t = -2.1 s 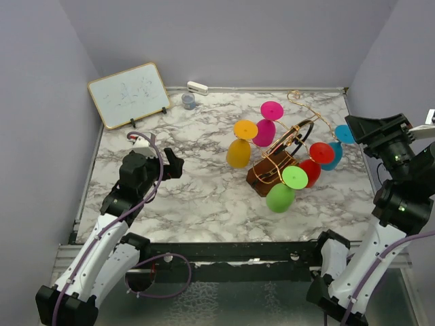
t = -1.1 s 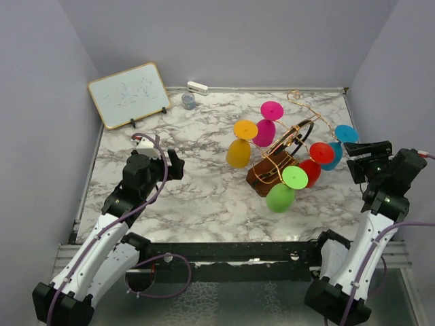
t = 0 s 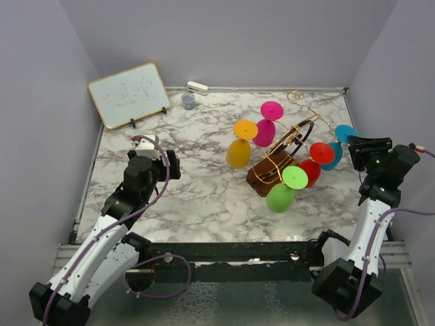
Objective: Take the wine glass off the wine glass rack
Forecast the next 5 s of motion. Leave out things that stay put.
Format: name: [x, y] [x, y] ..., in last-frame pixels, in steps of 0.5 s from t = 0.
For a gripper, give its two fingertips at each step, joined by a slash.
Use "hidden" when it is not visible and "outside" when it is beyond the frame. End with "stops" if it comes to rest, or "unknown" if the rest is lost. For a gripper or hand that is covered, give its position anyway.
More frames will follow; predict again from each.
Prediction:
blue wine glass: [335, 149] [336, 150] [342, 149] [342, 147] [338, 149] [339, 138] [330, 108] [275, 67] [208, 127] [192, 189] [197, 194]
robot's left gripper: [153, 159]/[178, 159] [152, 159]/[177, 159] [152, 159]/[177, 159] [152, 159]/[177, 159] [152, 159]/[177, 159] [152, 159]/[177, 159] [152, 159]/[177, 159] [147, 159]/[172, 158] [127, 155]/[138, 151] [125, 155]/[147, 151] [156, 173]/[175, 173]
robot's right gripper: [351, 137]/[351, 146] [350, 138]/[350, 143] [351, 137]/[351, 137] [351, 136]/[351, 137] [347, 138]/[347, 138] [347, 127]/[347, 128] [352, 104]/[352, 104] [260, 41]/[261, 41] [197, 153]/[197, 152] [203, 220]/[203, 219] [204, 218]/[204, 218]

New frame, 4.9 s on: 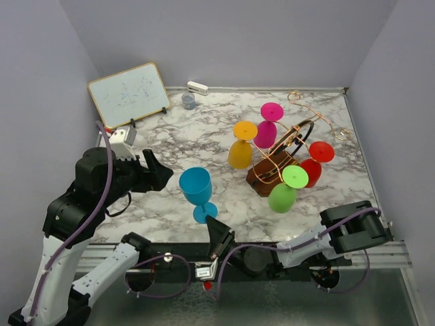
blue wine glass: [198, 192] [192, 201] [188, 202] [181, 196] [168, 169] [150, 153] [146, 154] stops
robot's left gripper: [153, 170]/[172, 171] [160, 176]/[178, 178] [165, 188]/[181, 189] [172, 191]/[172, 191] [156, 160]/[157, 160] [144, 150]/[145, 150] [132, 151]/[133, 150] [119, 149]/[139, 140] [105, 165]/[125, 154] [103, 171]/[122, 159] [106, 171]/[126, 160]
robot's right gripper: [205, 217]/[205, 217] [202, 223]/[202, 223] [199, 224]/[199, 224] [199, 224]/[198, 223] [203, 230]/[199, 226] [208, 230]/[204, 225] [209, 230]/[206, 224] [207, 232]/[204, 225] [174, 197]/[174, 186] [206, 87]/[221, 74] [277, 70]/[286, 70]

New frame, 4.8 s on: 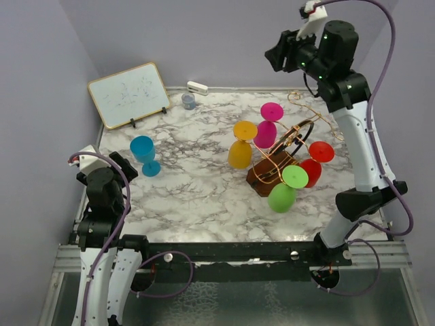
pink wine glass: [267, 128] [267, 128] [267, 128] [267, 128] [267, 128] [269, 124] [272, 120] [271, 119] [269, 122] [278, 119] [268, 97]
robot's right gripper: [265, 54]/[276, 51] [276, 99]/[283, 101] [278, 105]/[286, 108] [277, 108]/[285, 111] [276, 110]/[282, 113] [276, 110]/[277, 110] [274, 107]/[274, 107] [271, 106]/[271, 106] [273, 108]/[273, 108] [280, 106]/[281, 107] [276, 90]/[276, 90]

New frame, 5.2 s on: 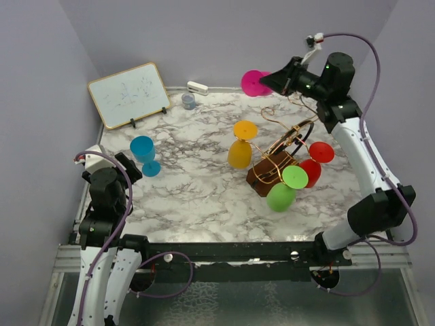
pink wine glass: [260, 83] [203, 144] [210, 189] [199, 198] [196, 201] [193, 200] [187, 187] [177, 156] [174, 146] [170, 141] [165, 142]
robot's left gripper: [112, 171]/[131, 161] [116, 165]/[137, 155] [144, 159]/[164, 156] [161, 172]/[179, 171] [169, 182]/[184, 182] [178, 190]/[179, 190] [172, 180]/[173, 180] [161, 145]/[162, 145] [163, 133]/[164, 133] [157, 132]/[159, 132] [146, 128]/[160, 126]
robot's right gripper: [258, 81]/[258, 81] [195, 191]/[195, 190] [218, 213]/[218, 213] [210, 223]/[210, 223] [208, 224]/[208, 223] [207, 224]/[207, 224] [208, 227]/[205, 224] [216, 230]/[212, 227] stops

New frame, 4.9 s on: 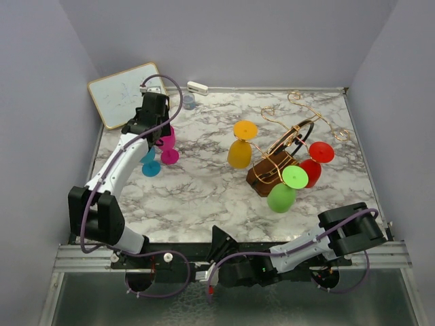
robot's left gripper: [149, 130]/[162, 128] [122, 142]/[137, 137] [100, 175]/[113, 166] [104, 176]/[117, 167] [111, 173]/[125, 165] [113, 173]/[127, 165] [114, 173]/[128, 165] [116, 172]/[131, 165] stops
robot's right gripper: [216, 231]/[213, 227] [201, 229]/[198, 225] [173, 134]/[176, 124] [286, 85]/[301, 80] [272, 82]/[285, 78] [337, 101]/[343, 105] [335, 133]/[339, 139] [338, 146]/[343, 155] [328, 155]/[331, 163] [328, 156]/[328, 159] [330, 156]/[330, 157]

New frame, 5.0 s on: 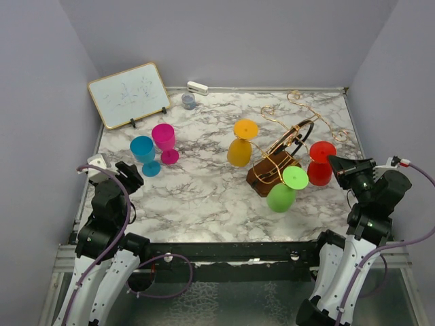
red wine glass: [320, 166] [319, 166] [320, 166] [316, 167] [313, 159] [337, 151] [359, 141] [312, 90] [243, 114] [207, 147] [207, 179]
robot's left gripper: [119, 172]/[133, 165] [119, 172]/[133, 165] [119, 172]/[133, 165] [120, 172]/[134, 165] [120, 172]/[135, 165] [120, 172]/[135, 165] [121, 172]/[136, 165] [122, 171]/[137, 165] [123, 171]/[137, 165] [121, 168]/[139, 160] [143, 162]/[162, 159]
robot's right gripper: [330, 156]/[330, 157] [330, 155]/[330, 156] [330, 156]/[330, 156] [327, 158]/[327, 158] [326, 150]/[326, 150] [345, 140]/[345, 141] [363, 133]/[363, 134] [324, 89]/[324, 89] [261, 105]/[261, 105] [208, 175]/[208, 175] [215, 209]/[215, 209]

